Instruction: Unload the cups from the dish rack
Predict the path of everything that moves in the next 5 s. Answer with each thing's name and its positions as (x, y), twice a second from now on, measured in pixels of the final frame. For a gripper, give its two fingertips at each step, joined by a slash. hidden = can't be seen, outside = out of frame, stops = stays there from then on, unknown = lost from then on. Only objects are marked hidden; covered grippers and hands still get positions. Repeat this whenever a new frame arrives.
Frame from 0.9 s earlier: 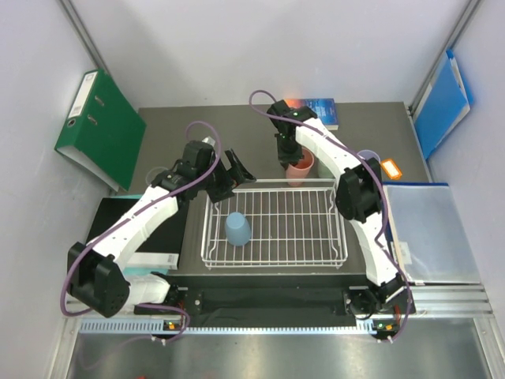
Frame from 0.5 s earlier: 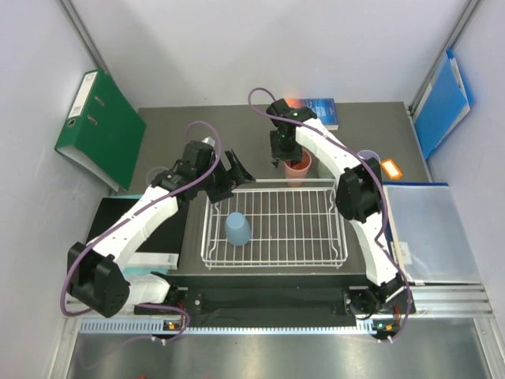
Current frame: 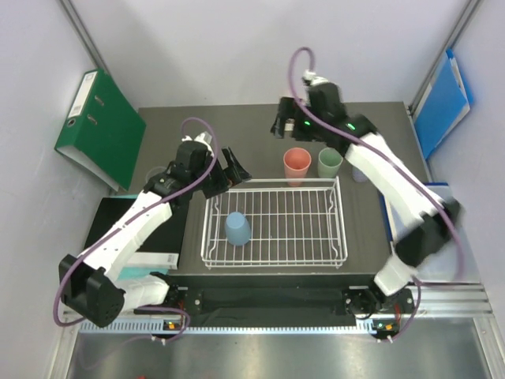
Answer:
blue plastic cup: (238, 229) (238, 229) (239, 229) (242, 229) (269, 208) (291, 189) (295, 184) (338, 162) (369, 175) (363, 198) (358, 190)
robot's left gripper: (229, 188)/(251, 177) (220, 207)/(247, 205) (221, 222)/(248, 221) (228, 220)/(246, 220) (247, 192)/(262, 191) (275, 187)/(280, 180) (281, 182)/(284, 175) (279, 181)/(291, 169) (255, 195)/(276, 186) (249, 203)/(272, 195) (247, 202)/(271, 195)
robot's right gripper: (273, 131)/(300, 133) (287, 163)/(311, 161) (281, 169)/(305, 167) (290, 167)/(315, 165) (303, 165)/(329, 168) (310, 167)/(330, 167) (296, 188)/(308, 187) (312, 179)/(313, 179) (363, 168)/(364, 168) (350, 201)/(351, 201) (346, 191)/(346, 191)

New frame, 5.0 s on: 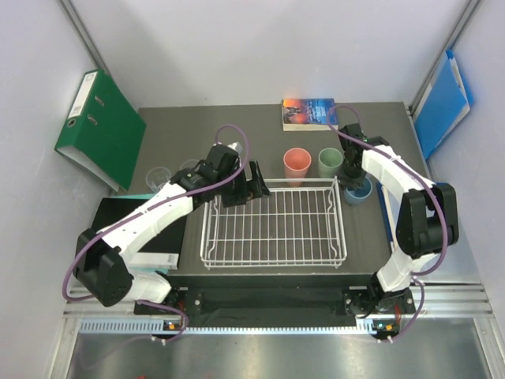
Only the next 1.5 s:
robot's left gripper: (246, 202)/(270, 195) (245, 203)/(269, 196) (243, 201)/(267, 195) (225, 194)/(253, 193)
robot's right gripper: (346, 190)/(346, 190) (344, 189)/(346, 190) (340, 155)/(354, 160) (339, 170)/(370, 173)

